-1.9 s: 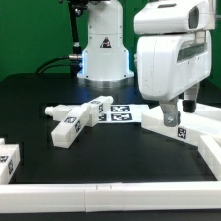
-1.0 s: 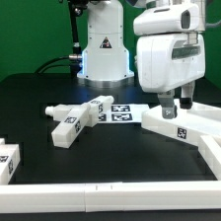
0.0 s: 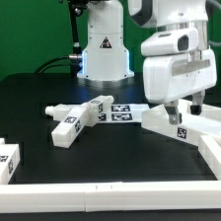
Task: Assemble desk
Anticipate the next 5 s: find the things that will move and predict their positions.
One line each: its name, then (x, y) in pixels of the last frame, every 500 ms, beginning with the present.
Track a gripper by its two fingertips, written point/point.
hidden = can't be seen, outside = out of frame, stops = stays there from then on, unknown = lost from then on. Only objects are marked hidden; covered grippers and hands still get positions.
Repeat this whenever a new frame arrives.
white square tabletop: (198, 122) (198, 122) (199, 122) (191, 117) (168, 113) (144, 113) (137, 130) (135, 150) (142, 156) (148, 162) (149, 163)
gripper: (179, 124)/(195, 116) (180, 135)/(196, 126) (184, 133)/(192, 129) (182, 121)/(183, 121) (161, 113)/(162, 113) (141, 116)/(142, 115) (137, 122)/(137, 121) (135, 156)/(135, 155) (132, 166)/(132, 165) (159, 179)/(159, 177) (158, 181)/(158, 178)

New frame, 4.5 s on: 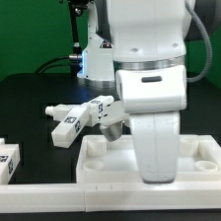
gripper: (159, 179)/(159, 177) (158, 181)/(158, 178) (159, 157)/(158, 138) (154, 148)/(157, 131) (112, 130)/(139, 119) (94, 125)/(134, 118) (76, 121)/(121, 117) (50, 120)/(89, 121) (41, 119)/(76, 120) (45, 116)/(80, 116) (50, 112)/(83, 113)

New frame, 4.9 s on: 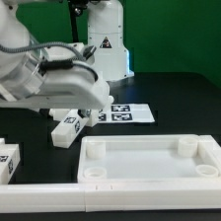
white table leg: (71, 125) (71, 125) (71, 125) (71, 125) (75, 124) (92, 113) (115, 112) (129, 115) (136, 118) (135, 122) hidden
gripper: (49, 113)/(82, 114) (42, 121)/(73, 123) (44, 124)/(74, 126) (56, 127)/(86, 129) (64, 128)/(77, 129) (87, 109)/(100, 111) (100, 104)/(114, 106) (127, 118)/(140, 120) (130, 117)/(143, 118) (114, 114)/(144, 118) (123, 118)/(155, 121)

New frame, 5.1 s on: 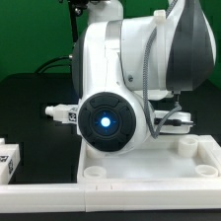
white table leg: hidden hidden hidden (148, 92) (158, 85) (181, 75) (190, 83) (201, 96) (212, 109) (217, 119) (212, 127)
gripper: (122, 119)/(154, 121) (127, 121)/(150, 123) (132, 122)/(145, 122) (142, 93)/(157, 93) (158, 81)/(175, 80) (171, 68)/(190, 66) (179, 70)/(201, 67) (186, 81)/(209, 78) (198, 87)/(219, 85) (206, 100)/outside (201, 110)/(219, 108)

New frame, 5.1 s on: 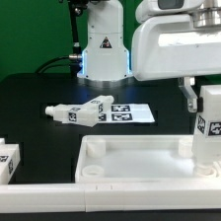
white table leg: (212, 129) (211, 139) (212, 138) (212, 138) (212, 138) (211, 138) (213, 138) (211, 139) (214, 139) stops
gripper: (201, 112)/(219, 110) (201, 121)/(219, 119) (199, 121)/outside (190, 117)/outside (191, 122)/outside (203, 120)/outside (204, 120)/outside (203, 119)/(217, 125) (201, 116)/outside (190, 117)/outside (191, 121)/outside

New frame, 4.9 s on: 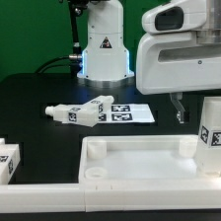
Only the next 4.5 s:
gripper: (191, 121)/outside (202, 119)/outside (203, 118)/(217, 124) (198, 118)/(219, 125) (186, 119)/outside (192, 117)/outside (203, 115)/outside (202, 114)/(216, 118) (203, 113)/(218, 118) (205, 113)/outside

